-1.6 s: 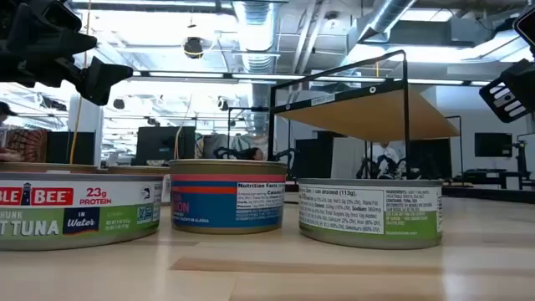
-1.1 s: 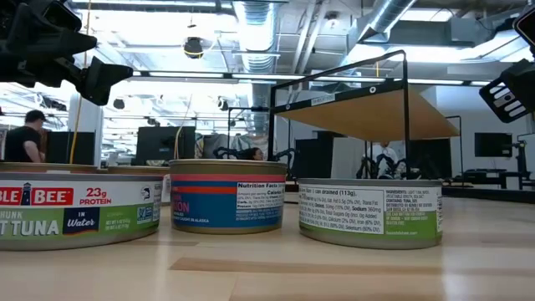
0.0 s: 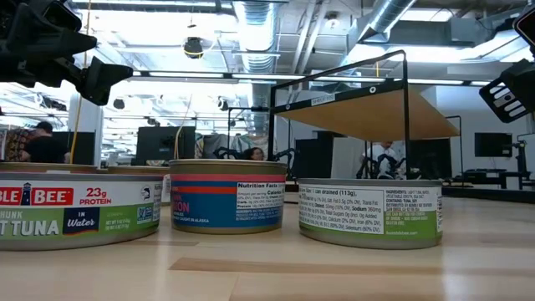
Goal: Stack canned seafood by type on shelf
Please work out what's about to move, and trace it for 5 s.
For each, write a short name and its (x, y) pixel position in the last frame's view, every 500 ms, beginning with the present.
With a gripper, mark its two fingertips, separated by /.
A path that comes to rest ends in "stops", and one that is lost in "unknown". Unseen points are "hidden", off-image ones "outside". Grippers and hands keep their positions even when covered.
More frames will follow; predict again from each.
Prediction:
green and white tuna can: (370, 213) (370, 213) (370, 213) (370, 213) (370, 213) (370, 213) (370, 213) (370, 213) (384, 214) (407, 216) (431, 218)
robot's left gripper: (127, 83)/(94, 59) (127, 83)/(94, 59) (139, 56)/(117, 26) (144, 53)/(133, 30) (146, 41)/(138, 15) (170, 33)/(167, 13) (192, 23)/(183, 3) (183, 32)/(172, 12) (194, 51)/(185, 37) (221, 45)/(211, 32) (229, 53)/(216, 40)
robot's right gripper: outside outside outside outside outside outside/(443, 45) (459, 5)/(416, 47) (458, 99)/(414, 127) (422, 187)/(405, 187) (465, 207)/(446, 199) (480, 184)/(464, 183)

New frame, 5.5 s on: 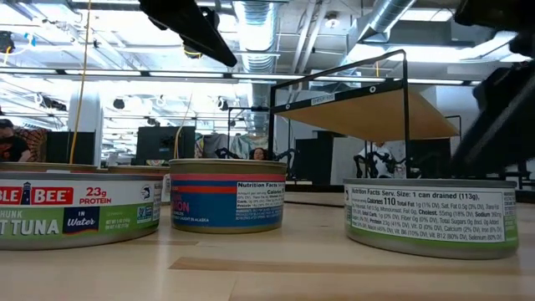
green and white tuna can: (431, 218) (435, 217) (497, 168) (492, 171) (503, 168) stops
robot's left gripper: (234, 63)/(220, 50) (232, 61)/(217, 43) (232, 61)/(218, 43) (238, 60)/(225, 41) (235, 54)/(221, 26) (224, 71)/(186, 24) (245, 63)/(212, 23) (215, 65)/(166, 20) (217, 51)/(166, 18) (218, 36)/(171, 7) (210, 60)/(167, 36)
robot's right gripper: (464, 188)/(444, 186) (482, 209)/(469, 200) (496, 220)/(497, 206) (523, 214)/(526, 201) outside outside/(533, 125) outside/(475, 89) (532, 52)/(442, 82) (518, 68)/(420, 97) outside/(428, 110) outside/(438, 133)

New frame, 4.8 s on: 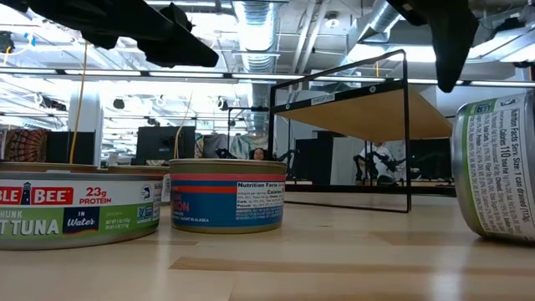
green and white tuna can: (502, 166) (502, 166) (504, 165) (461, 108) (418, 52) (397, 29) (408, 59) (420, 88) hidden hidden hidden
robot's left gripper: (212, 59)/(170, 35) (211, 62)/(169, 41) (209, 62)/(166, 39) (233, 26)/(202, 0) (241, 31)/(217, 11) (253, 36)/(231, 20) (282, 30)/(270, 24) (267, 62)/(254, 58) (263, 41)/(253, 39) (233, 62)/(214, 48) (227, 71)/(208, 50)
robot's right gripper: outside/(432, 110) outside/(443, 151) outside/(478, 165) outside/(440, 4) outside/(399, 15) (401, 53)/(404, 62) (407, 76)/(417, 86) (411, 98)/(423, 107) (411, 102)/(432, 115) (412, 74)/(430, 88) (410, 69)/(418, 89)

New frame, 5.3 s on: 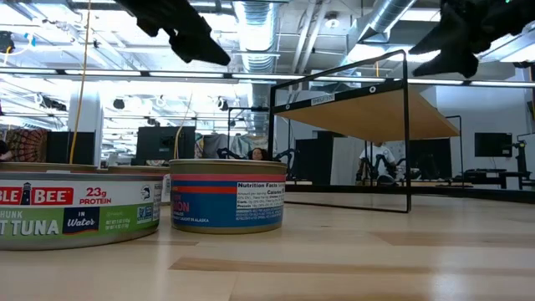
blue and pink salmon can: (227, 196) (227, 196) (227, 196) (227, 196) (227, 196) (229, 196) (246, 189) (289, 167) stops
robot's left gripper: (226, 60)/(208, 36) (202, 42)/(166, 13) (194, 98)/(154, 77) (210, 86)/(177, 58) (195, 117)/(164, 95) (205, 117)/(182, 106) (195, 114)/(161, 94) (203, 93)/(167, 60) (206, 47)/outside (223, 44)/(177, 0) (259, 54)/(187, 50)
robot's right gripper: (406, 59)/(410, 78) (387, 8)/(384, 37) outside/(365, 23) (295, 101)/(313, 113) (263, 131)/(290, 136) (253, 165)/(278, 157) (293, 199)/(311, 182) (319, 217)/(333, 197) (333, 189)/(346, 181) (331, 189)/(346, 182) (377, 223)/(382, 212)

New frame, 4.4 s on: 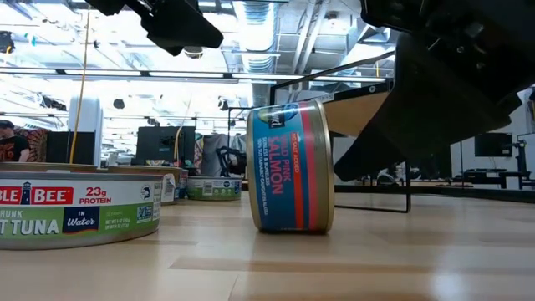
blue and pink salmon can: (290, 167) (290, 168) (290, 168) (290, 168) (290, 168) (291, 168) (284, 168) (266, 136) (262, 88) hidden (364, 33)
robot's left gripper: (216, 40)/outside (249, 57)/(180, 44) (303, 30)/(226, 52) (306, 34)/(226, 50) (306, 93)/(213, 121) (325, 116)/(230, 137) (301, 149)/(222, 165) (268, 155)/(226, 163) outside outside (365, 37)/(360, 47)
robot's right gripper: (332, 189)/(346, 182) (365, 220)/(372, 209) (524, 172)/(491, 171) (472, 202)/(464, 204) (459, 221)/(451, 217) (480, 208)/(467, 210) (476, 205)/(465, 208) (478, 201)/(466, 204) (503, 152)/(487, 165) (505, 127)/(491, 149) (520, 90)/(509, 106)

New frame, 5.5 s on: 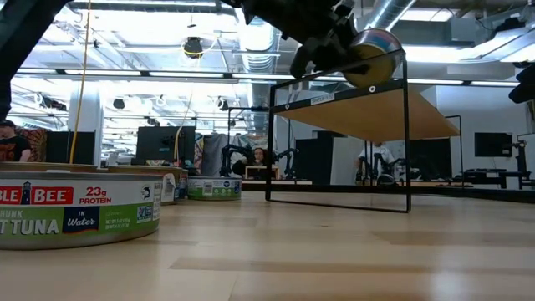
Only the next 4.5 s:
blue and pink salmon can: (372, 60) (370, 69) (369, 76) (368, 77) (367, 79) (368, 84) stops
robot's left gripper: (372, 61)/(364, 74) (371, 63)/(364, 76) (372, 56)/(364, 71) (370, 58)/(360, 75) (365, 54)/(354, 66) (357, 13)/(344, 16) (284, 7)/outside (192, 70)/(129, 47) (146, 154)/(118, 137) (136, 173)/(125, 168)
robot's right gripper: (514, 94)/(505, 108) (508, 97)/(501, 108) (504, 96)/(499, 109) (504, 96)/(499, 109) (504, 96)/(499, 108) (506, 95)/(500, 108) (499, 69)/(488, 94) (511, 18)/(483, 67) (514, 5)/(483, 61) outside/(480, 54)

